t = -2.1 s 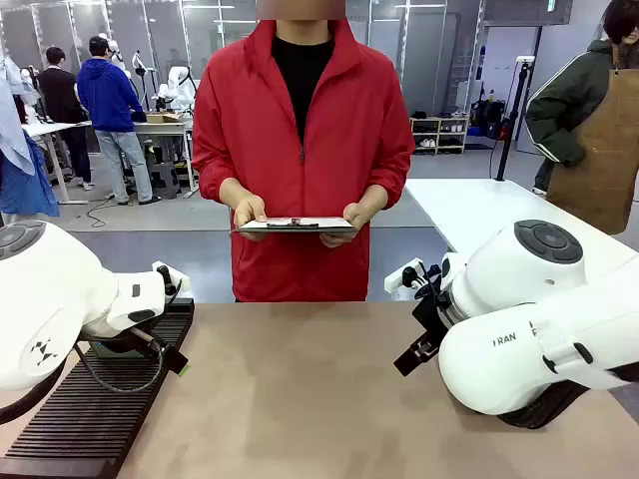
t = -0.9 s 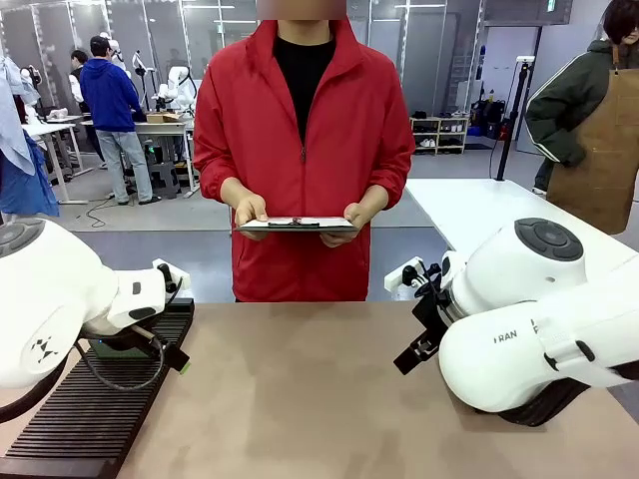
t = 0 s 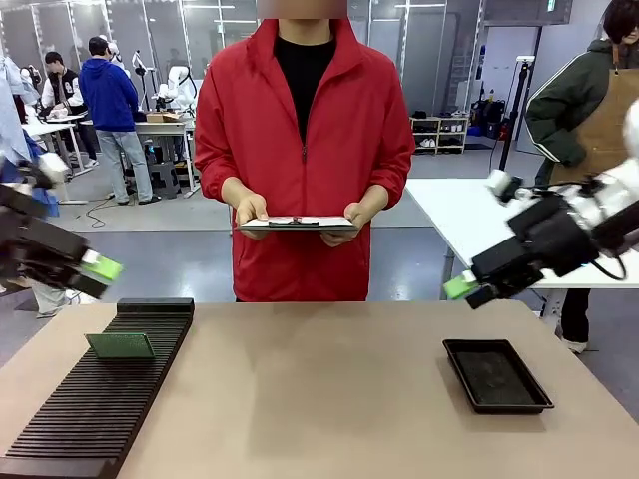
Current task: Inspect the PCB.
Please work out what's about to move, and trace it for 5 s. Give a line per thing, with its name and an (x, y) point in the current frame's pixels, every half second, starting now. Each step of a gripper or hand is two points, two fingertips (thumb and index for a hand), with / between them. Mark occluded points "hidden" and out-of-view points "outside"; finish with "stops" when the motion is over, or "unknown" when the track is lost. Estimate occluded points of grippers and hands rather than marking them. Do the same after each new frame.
robot's left gripper: (127, 282)/(115, 294) outside outside outside outside (3, 275)/outside (97, 307)/(68, 281) (112, 318)/(91, 285) (114, 325)/(96, 290) (97, 350)/(105, 311) (86, 349)/(101, 312)
robot's right gripper: (463, 304)/(442, 295) (553, 333)/(552, 299) outside outside stops

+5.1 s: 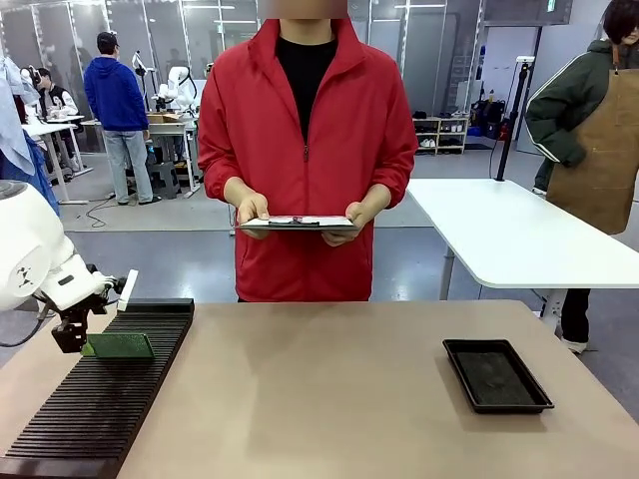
green circuit board: (120, 346) (121, 346) (122, 346) (122, 342) (119, 319) (133, 306) (143, 305) (161, 275) (175, 248) (181, 235) (181, 236)
robot's left gripper: (87, 351)/(101, 314) (99, 343)/(100, 340) (94, 353)/(95, 350) (94, 348)/(95, 347) (85, 335)/(85, 335) (114, 330)/(114, 330) (136, 332)/(135, 332) (152, 306)/(152, 307) (176, 244)/(177, 245) (182, 239)/(183, 240) (183, 240)/(183, 241)

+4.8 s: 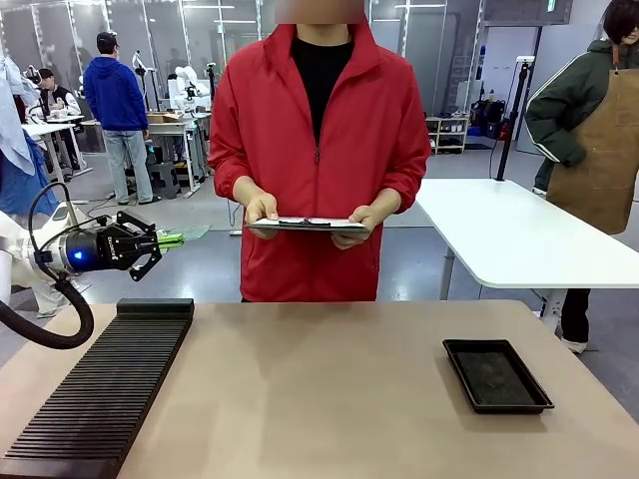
green circuit board: (181, 236) (181, 236) (181, 236) (181, 235) (182, 235) (183, 235) (183, 235) (194, 228) (215, 209) (243, 183) (275, 173)
clipboard with paper: (308, 225) (313, 220) (329, 218) (332, 218) (329, 213) (326, 209) (321, 214) (320, 220) (322, 223) (326, 224) (328, 223)
pink pen: (307, 220) (313, 214) (330, 214) (330, 213) (326, 207) (323, 203) (319, 207) (318, 214) (321, 218) (326, 220) (326, 218)
hand on the left: (274, 218)/(275, 233) (279, 212)/(278, 228) (246, 211)/(258, 226) (200, 217)/(219, 232) (190, 222)/(204, 237) (181, 227)/(192, 240) (182, 227)/(193, 239) (193, 220)/(203, 235) (212, 203)/(221, 215) (237, 179)/(244, 187) (265, 169)/(272, 178)
hand on the right: (352, 219)/(338, 235) (357, 214)/(342, 229) (372, 212)/(358, 228) (372, 211)/(357, 227) (365, 207)/(349, 223) (359, 204)/(342, 220) (357, 207)/(340, 223) (360, 211)/(345, 229) (363, 213)/(348, 232) (366, 215)/(351, 234) (368, 214)/(352, 233)
robot's left gripper: (183, 240)/(183, 241) (183, 240)/(183, 241) (183, 240)/(183, 241) (183, 240)/(183, 241) (183, 240)/(183, 241) (183, 240)/(183, 241) (182, 235)/(184, 246) (177, 227)/(183, 255) (168, 218)/(178, 264) (166, 221)/(176, 268) (164, 224)/(175, 271)

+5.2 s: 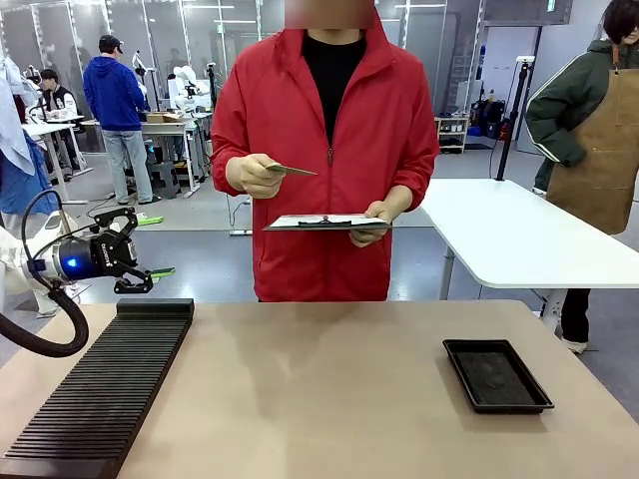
green circuit board: (288, 170) (303, 174) (313, 172) (318, 172) (326, 164) (338, 168) (351, 175) (401, 163) (405, 188) (398, 223) (397, 223)
clipboard with paper: (329, 223) (330, 221) (331, 221) (331, 221) (328, 221) (331, 221) (334, 221) (356, 226) (348, 231) (341, 237) (345, 237)
pink pen: (326, 218) (329, 217) (330, 216) (330, 217) (327, 217) (330, 216) (333, 216) (352, 222) (345, 226) (339, 232) (343, 232)
hand on the left: (277, 165)/(284, 175) (288, 167)/(293, 176) (296, 164)/(300, 174) (299, 167)/(305, 173) (306, 164)/(312, 159) (316, 168)/(324, 160) (326, 174)/(336, 165) (365, 165)/(378, 165) (377, 185)/(373, 197) (373, 217)/(369, 231) (373, 218)/(373, 231)
hand on the right: (368, 214)/(352, 233) (369, 212)/(354, 231) (369, 212)/(354, 231) (369, 213)/(354, 232) (367, 213)/(351, 232) (370, 213)/(354, 232) (374, 213)/(358, 232) (389, 215)/(374, 236) (381, 212)/(366, 238) (375, 213)/(362, 243) (381, 218)/(367, 244)
robot's left gripper: (164, 223)/(175, 269) (164, 223)/(175, 269) (164, 223)/(175, 269) (164, 223)/(175, 269) (74, 212)/(90, 266) outside outside outside stops
robot's right gripper: outside outside outside outside outside outside outside outside outside outside (620, 286)/outside

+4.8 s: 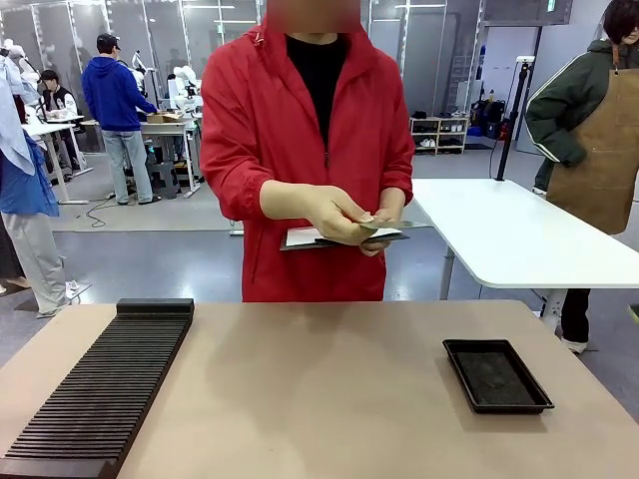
clipboard with paper: (342, 237) (348, 236) (354, 234) (358, 233) (355, 233) (354, 233) (355, 233) (356, 232) (356, 232) (356, 232) (351, 233)
pink pen: (340, 233) (346, 231) (352, 229) (356, 228) (353, 228) (352, 228) (353, 228) (354, 228) (354, 228) (354, 228) (349, 228)
hand on the left: (370, 219)/(371, 232) (376, 218)/(375, 230) (382, 217)/(379, 229) (386, 217)/(381, 229) (383, 217)/(379, 229) (382, 217)/(378, 229) (383, 217)/(377, 230) (383, 217)/(378, 231) (383, 217)/(378, 231) (383, 217)/(378, 231) (370, 197)/(370, 245)
hand on the right: (378, 218)/(364, 244) (384, 218)/(370, 243) (390, 218)/(375, 242) (394, 217)/(379, 242) (393, 217)/(377, 242) (392, 215)/(376, 242) (392, 214)/(377, 242) (392, 214)/(377, 242) (392, 214)/(377, 242) (392, 214)/(377, 242) (386, 214)/(372, 243)
robot's right gripper: (637, 317)/outside (579, 258)/(590, 188) (474, 251)/(473, 186) (421, 248)/(419, 186) (401, 251)/(398, 197) (391, 240)/(389, 209) (388, 227)/(388, 226) stops

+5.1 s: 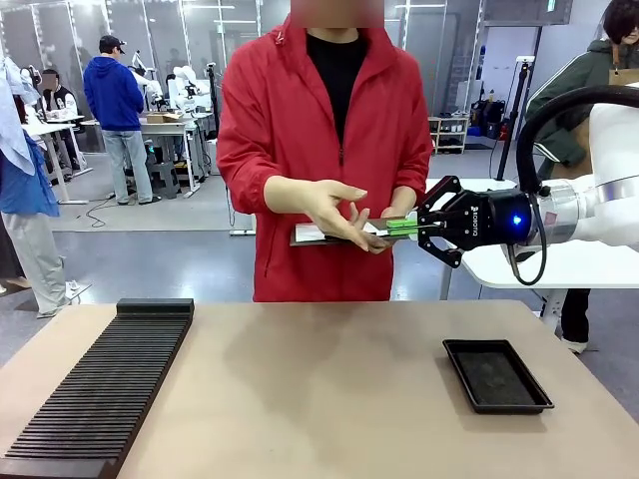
green circuit board: (401, 224) (401, 224) (401, 224) (443, 210) (481, 280) (485, 317) (487, 343) (488, 356) (489, 368) (493, 378) (492, 384)
clipboard with paper: (349, 234) (337, 236) (344, 235) (332, 230) (321, 227) (315, 227) (310, 227) (310, 227) (315, 227) (337, 226) (345, 219)
pink pen: (347, 229) (335, 231) (340, 231) (327, 220) (330, 176) (302, 181) (286, 186) (290, 190) (298, 193) (317, 192) (310, 186)
hand on the left: (366, 193)/(367, 249) (353, 197)/(365, 245) (338, 199)/(348, 225) (337, 223)/(326, 227) (333, 171)/(333, 181) (304, 176)/(305, 185) (288, 180)/(289, 189) (292, 184)/(293, 193) (300, 187)/(301, 197) (319, 187)/(321, 196) (315, 178)/(315, 190)
hand on the right: (384, 215)/(370, 243) (368, 215)/(356, 243) (375, 215)/(361, 245) (372, 218)/(359, 238) (365, 216)/(355, 235) (355, 214)/(344, 234) (348, 213)/(337, 233) (348, 213)/(337, 233) (351, 213)/(340, 233) (369, 213)/(356, 233) (380, 211)/(365, 229)
robot's right gripper: (389, 229)/(388, 227) (389, 229)/(388, 227) (389, 228)/(389, 227) (432, 221)/(431, 219) (474, 300)/(473, 298) (484, 344)/(484, 343) (481, 369)/(480, 368) (478, 386)/(477, 385) (489, 391)/(471, 379) (506, 390)/(478, 373) (537, 384)/(493, 361)

